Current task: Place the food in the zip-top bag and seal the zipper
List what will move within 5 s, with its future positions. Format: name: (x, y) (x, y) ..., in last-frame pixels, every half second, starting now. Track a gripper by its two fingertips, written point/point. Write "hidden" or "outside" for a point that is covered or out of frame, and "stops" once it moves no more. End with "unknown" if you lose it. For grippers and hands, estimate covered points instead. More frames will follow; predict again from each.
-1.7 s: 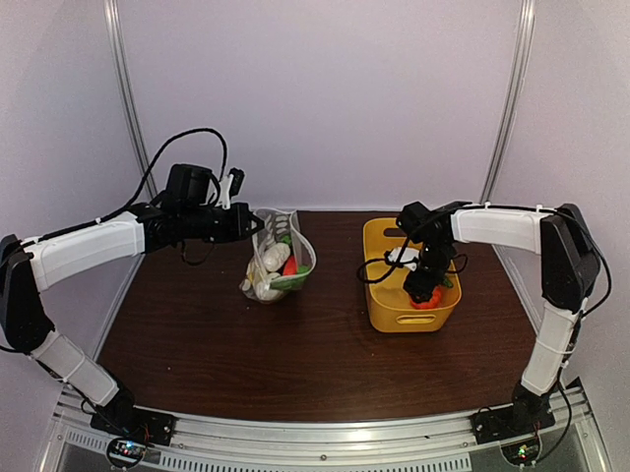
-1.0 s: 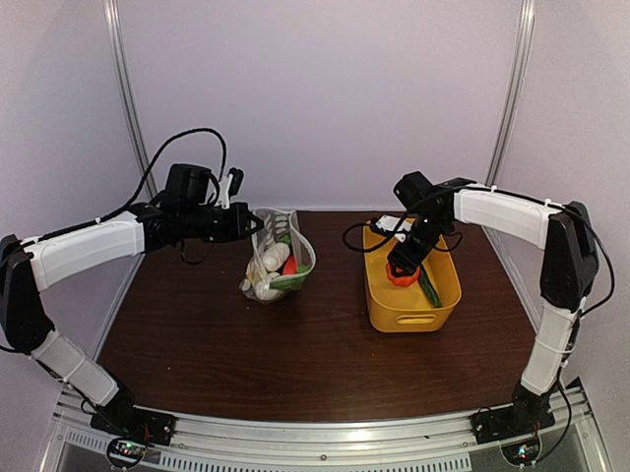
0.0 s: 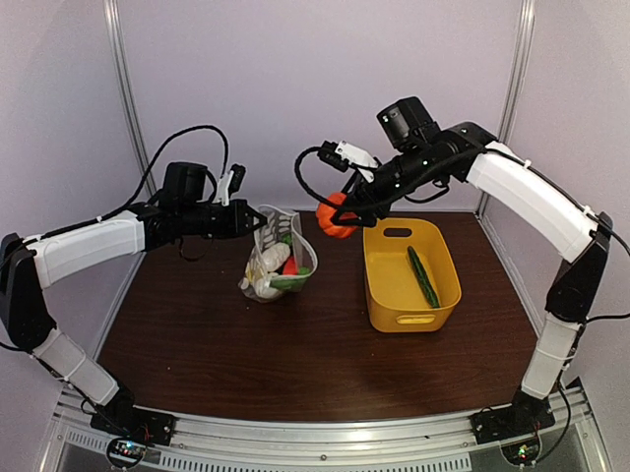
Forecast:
orange toy pumpkin: (337, 215) (314, 229) (291, 243) (286, 239) (285, 237) (281, 236) (279, 243) stops
robot's right gripper: (334, 219)/(344, 197) (307, 225)/(315, 200) (283, 257)/(292, 232) (282, 242)/(295, 219) (280, 240)/(296, 220) (273, 241)/(297, 213) (309, 214)/(333, 177) (380, 238)/(399, 205) (410, 276)/(414, 249) (414, 309)/(413, 291) (419, 321)/(416, 304)

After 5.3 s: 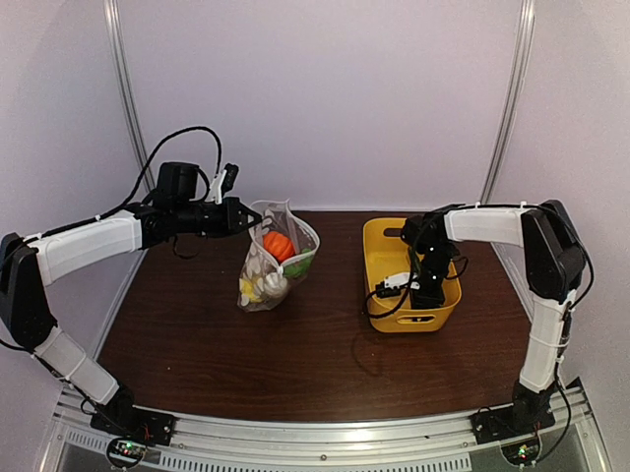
clear zip-top bag: (278, 258) (278, 258) (278, 258) (278, 258) (280, 256) (283, 260) (285, 279) (284, 289) (283, 289) (282, 287) (281, 284)
orange toy pumpkin: (279, 246) (279, 246) (279, 246) (279, 247) (283, 246) (292, 251) (300, 275) (305, 286) hidden hidden (294, 265)
yellow toy corn: hidden hidden (418, 295) (405, 253) (359, 214) (309, 218) (286, 254) (278, 275) (285, 287) stops
robot's left gripper: (260, 219)/(260, 219) (260, 219)/(260, 219) (260, 219)/(260, 219) (260, 220)/(260, 220) (265, 218)/(265, 218) (272, 206)/(272, 206) (279, 233)/(279, 233) (282, 246)/(282, 246) stops
robot's right gripper: (417, 325)/(415, 310) (416, 325)/(415, 315) (417, 305)/(417, 294) (407, 261)/(409, 250) (354, 216)/(358, 202) (297, 220)/(299, 203) (280, 263)/(281, 245) (275, 287)/(275, 271) (286, 297)/(286, 280) (284, 275)/(288, 260) (284, 281)/(293, 249)

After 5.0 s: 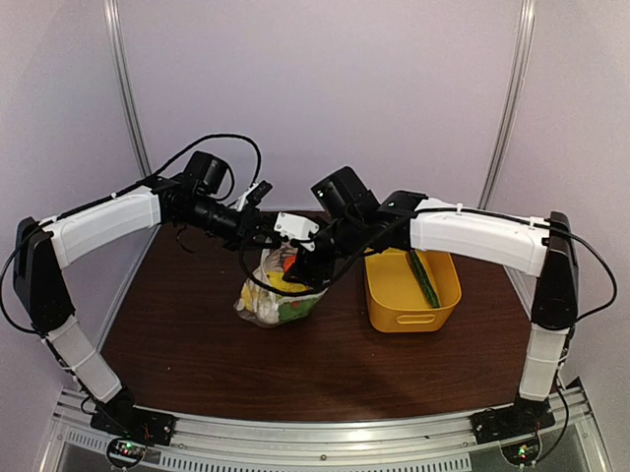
clear zip-top bag: (281, 284) (283, 273) (283, 266) (281, 265) (281, 265) (281, 265) (281, 265) (281, 265) (281, 265) (284, 265) (291, 268)
orange toy pumpkin: (294, 265) (297, 260) (298, 255) (294, 252) (293, 252) (293, 252) (293, 252) (293, 252) (294, 252) (301, 255) (314, 261)
yellow toy corn: (288, 283) (293, 280) (288, 275) (288, 271) (287, 270) (287, 270) (287, 270) (287, 270) (288, 271) (290, 273) (295, 279)
green cucumber: (423, 277) (423, 277) (423, 277) (423, 277) (423, 277) (422, 278) (417, 279) (411, 279) (412, 266) (405, 232) (366, 212)
robot's left gripper: (279, 246)/(279, 246) (273, 225)/(273, 225) (271, 225)/(271, 225) (273, 230)/(273, 230) (274, 231)/(274, 231) (274, 231)/(274, 231) (274, 231)/(274, 231) (274, 231)/(274, 231) (274, 231)/(274, 231) (277, 233)/(277, 233) (285, 225)/(285, 225)
robot's right gripper: (284, 279)/(293, 246) (315, 230)/(327, 196) (374, 223)/(396, 195) (392, 253)/(413, 236) (400, 263)/(421, 254) (401, 270)/(421, 262) (402, 272)/(416, 266) (400, 277)/(412, 273) (404, 262)/(412, 259) (396, 220)/(402, 216) (351, 195)/(354, 187)

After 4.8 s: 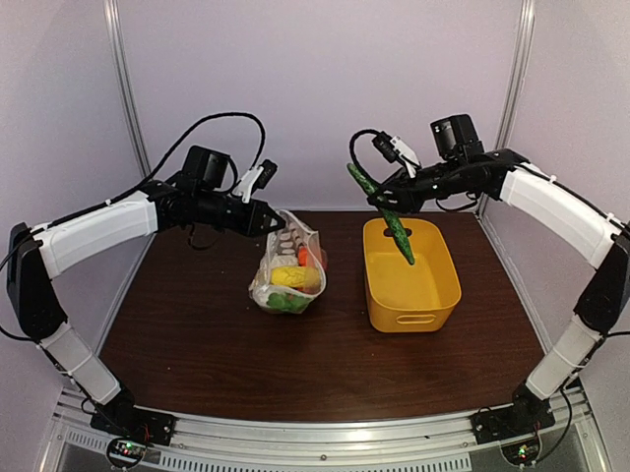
clear zip-top bag: (289, 266) (293, 270) (293, 279) (294, 285) (297, 289) (296, 289) (292, 284) (290, 285) (289, 287) stops
orange toy pumpkin: (312, 259) (318, 265) (321, 274) hidden hidden hidden (320, 276) (317, 277) (316, 280) hidden (331, 314)
yellow toy corn: (293, 277) (297, 282) (297, 290) (298, 295) (300, 297) (300, 297) (299, 296) (303, 301) (303, 306) hidden (308, 308)
green cucumber: (384, 211) (326, 213) (284, 240) (272, 261) (280, 278) (282, 288) (278, 292) (279, 295) (278, 297) (278, 299) (273, 276)
robot's left gripper: (284, 225)/(284, 225) (287, 229)/(287, 229) (289, 239)/(289, 239) (289, 246)/(289, 246) (288, 249)/(288, 249) (288, 249)/(288, 249) (287, 238)/(287, 238) (290, 244)/(290, 244) (291, 248)/(291, 248) (291, 249)/(291, 249) (283, 236)/(283, 236)
robot's right gripper: (369, 201)/(373, 195) (311, 208)/(313, 198) (258, 251)/(257, 237) (238, 256)/(237, 243) (266, 289)/(263, 277) (267, 276)/(264, 263) (264, 275)/(260, 250) (304, 279)/(290, 225) (338, 331)/(324, 306) (321, 325)/(313, 312) (294, 299)/(294, 299)

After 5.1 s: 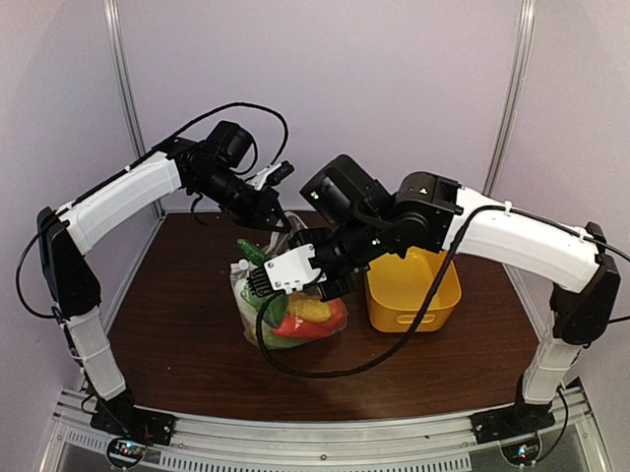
clear zip-top bag: (287, 290) (271, 252) (275, 263) (283, 271) (286, 279) (295, 301) (300, 305) (303, 302) (295, 299) (291, 299) (288, 300)
orange toy pumpkin: (331, 314) hidden hidden hidden (322, 283) (332, 300) (338, 302) (343, 298) (336, 299) hidden hidden
yellow toy corn: (308, 308) (298, 276) (299, 279) (300, 283) (300, 293) (314, 311) (318, 315) (319, 312) (309, 311) hidden hidden
green cucumber: (271, 266) hidden hidden (281, 270) (285, 281) hidden hidden hidden hidden hidden (287, 296)
robot's left gripper: (290, 232)/(290, 232) (273, 196)/(273, 196) (275, 218)/(275, 218) (279, 228)/(279, 228) (285, 236)/(285, 236) (289, 262)/(289, 262) (288, 265)/(288, 265) (290, 253)/(290, 253) (291, 254)/(291, 254) stops
robot's right gripper: (287, 286)/(287, 286) (283, 279)/(283, 279) (280, 262)/(280, 262) (281, 287)/(278, 270) (289, 280)/(284, 261) (291, 305)/(282, 288) (290, 306)/(287, 299) (300, 304)/(295, 297) (302, 297)/(290, 273) (315, 317)/(299, 292) (314, 326)/(300, 307)

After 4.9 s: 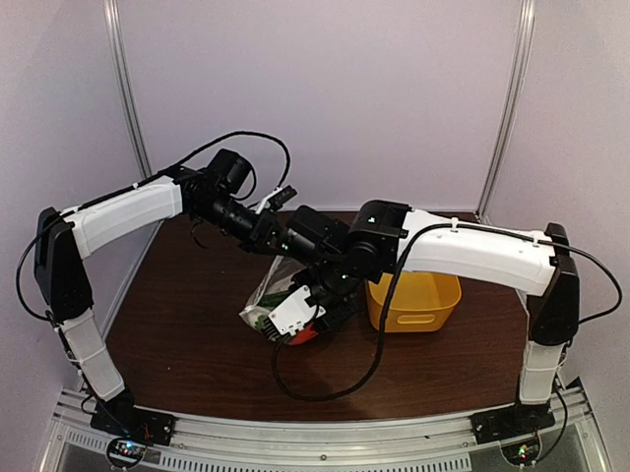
clear zip-top bag: (288, 300) (287, 301) (292, 296) (291, 304) (293, 320) (294, 322) (294, 321) (286, 309) (282, 303) stops
orange toy pumpkin: hidden hidden (337, 303) (334, 327) (335, 343) (335, 345) (335, 344) hidden hidden hidden hidden
yellow toy corn: hidden hidden hidden (310, 319) (314, 331) (314, 332) (314, 330) (310, 317) (309, 310) stops
robot's left gripper: (295, 255)/(295, 255) (293, 256)/(293, 256) (239, 235)/(262, 243) (197, 260)/(212, 274) (227, 268)/(236, 280) (240, 280)/(244, 287) (243, 286)/(243, 286) (244, 271)/(244, 271) (252, 276)/(252, 276) (249, 273)/(249, 273) (246, 273)/(246, 273)
robot's right gripper: (314, 326)/(300, 306) (311, 320)/(308, 317) (299, 308)/(299, 308) (289, 293)/(289, 293) (296, 291)/(296, 291) (296, 292)/(296, 292) (298, 291)/(298, 290) (296, 270)/(290, 239) (265, 270)/(261, 238) (255, 276)/(252, 253) (251, 277)/(248, 262)

